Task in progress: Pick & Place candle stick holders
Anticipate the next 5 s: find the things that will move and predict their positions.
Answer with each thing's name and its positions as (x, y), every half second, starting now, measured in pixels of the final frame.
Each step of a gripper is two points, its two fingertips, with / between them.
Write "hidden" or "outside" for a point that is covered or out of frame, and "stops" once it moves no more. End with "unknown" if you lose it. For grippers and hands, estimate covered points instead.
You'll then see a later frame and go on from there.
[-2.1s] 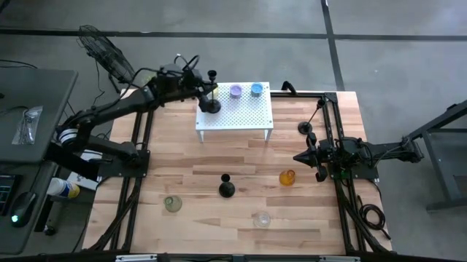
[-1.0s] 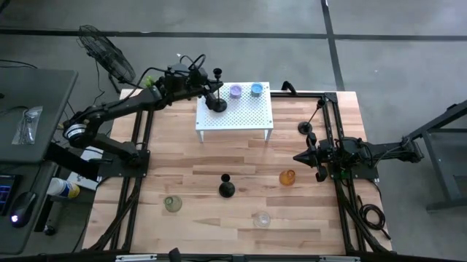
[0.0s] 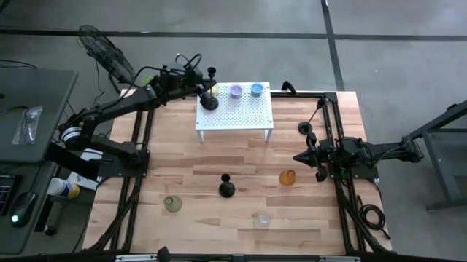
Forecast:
robot's left gripper: (215, 81)/(216, 81) (216, 83)/(216, 83) (214, 86)/(215, 87) (209, 79)/(212, 83) (207, 79)/(213, 87) (199, 84)/(206, 94) (195, 104)/(200, 117) (200, 143)/(200, 156) (214, 170)/(211, 184) (228, 175)/(227, 188) (232, 177)/(232, 187)

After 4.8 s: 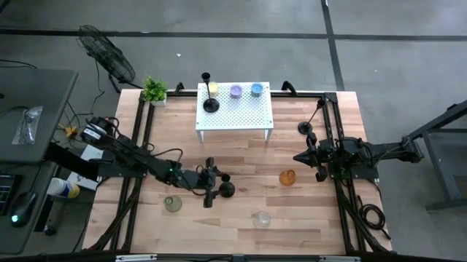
black candlestick holder: (227, 186) (227, 186) (227, 184) (230, 164) (233, 143) (234, 121) (227, 110) (226, 102) (234, 98) (238, 95) (236, 93)
robot's left gripper: (231, 177)/(230, 190) (231, 181)/(231, 185) (231, 181)/(231, 181) (239, 161)/(239, 162) (234, 134)/(234, 134) (237, 112)/(237, 112) (228, 95)/(228, 95) (227, 94)/(227, 94) (234, 84)/(234, 85) stops

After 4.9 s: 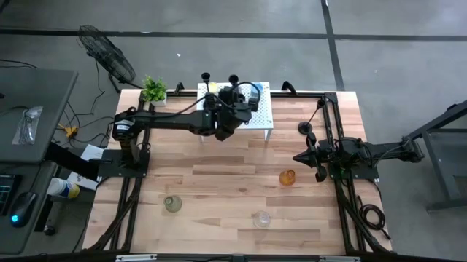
robot's left gripper: (235, 83)/(235, 83) (235, 84)/(236, 84) (234, 85)/(234, 85) (232, 85)/(232, 85) (232, 84)/(232, 84) (232, 84)/(233, 84) (232, 85)/(233, 85) (232, 85)/(233, 85) (229, 84)/(236, 86) (229, 85)/(237, 88) (231, 92)/(238, 95)

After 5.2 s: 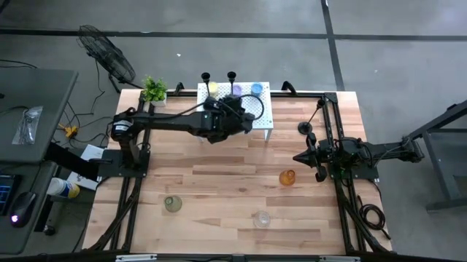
robot's left gripper: (231, 95)/(238, 99) (221, 108)/(228, 113) (194, 115)/(200, 122) (177, 121)/(184, 127) (161, 158)/(165, 164) (155, 180)/(155, 188) (157, 195)/(155, 208) (162, 200)/(161, 212) (169, 195)/(169, 207) (175, 192)/(176, 204) (174, 195)/(175, 204)

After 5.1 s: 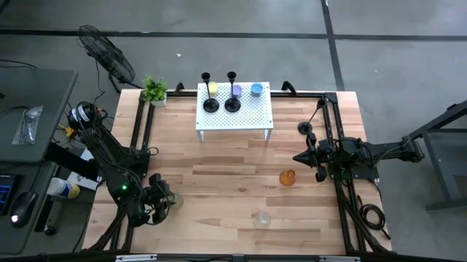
green glass holder: (174, 202) (175, 201) (177, 196) (182, 187) (194, 177) (204, 163) (206, 140) (208, 121) (210, 115) stops
robot's left gripper: (175, 196)/(175, 203) (176, 194)/(177, 202) (179, 190)/(180, 197) (185, 180)/(188, 187) (194, 172)/(198, 178) (205, 155)/(209, 161) (206, 133)/(212, 138) (210, 116)/(216, 121) (207, 110)/(214, 114) stops

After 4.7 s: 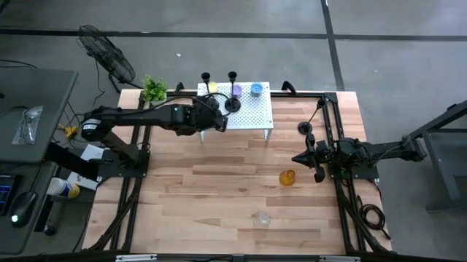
robot's left gripper: (208, 111)/(215, 113) (206, 108)/(214, 109) (206, 106)/(213, 108) (208, 106)/(215, 108) (208, 106)/(215, 108) (208, 107)/(216, 110) (204, 103)/(216, 108) (207, 100)/(219, 106) (203, 96)/(215, 104) (197, 100)/(208, 111) (190, 115)/(198, 125)

